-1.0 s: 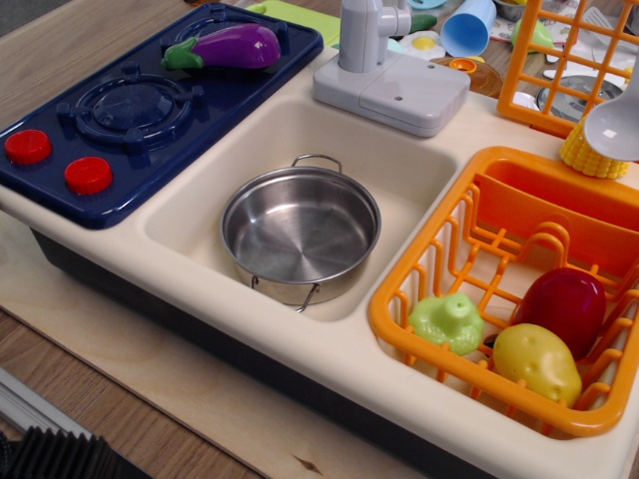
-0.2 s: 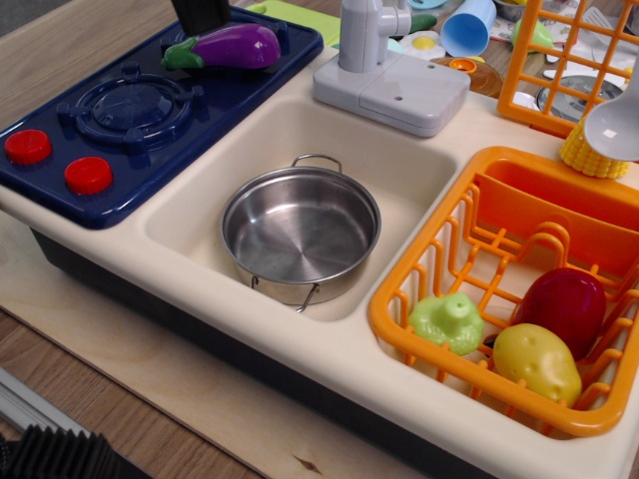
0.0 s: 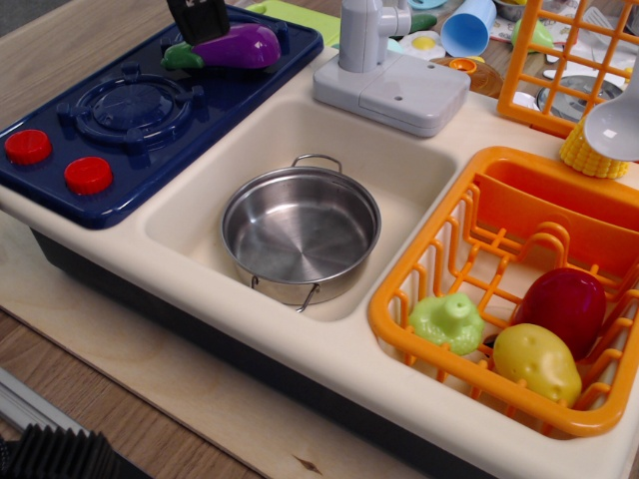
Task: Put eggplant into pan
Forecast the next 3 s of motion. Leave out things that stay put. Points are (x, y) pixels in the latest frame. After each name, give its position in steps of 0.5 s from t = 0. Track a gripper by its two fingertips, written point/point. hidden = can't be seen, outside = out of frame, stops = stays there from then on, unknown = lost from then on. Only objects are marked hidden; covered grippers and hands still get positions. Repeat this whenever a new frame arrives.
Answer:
purple toy eggplant: (228, 48) (228, 48) (227, 49) (222, 51) (239, 46) (279, 101) (303, 135)
black robot gripper: (210, 41)/(193, 0) (234, 60)/(209, 10) (247, 83)/(218, 30) (243, 78)/(224, 44) (269, 66)/(248, 36) (317, 122)/(288, 97) (346, 156)/(313, 134)

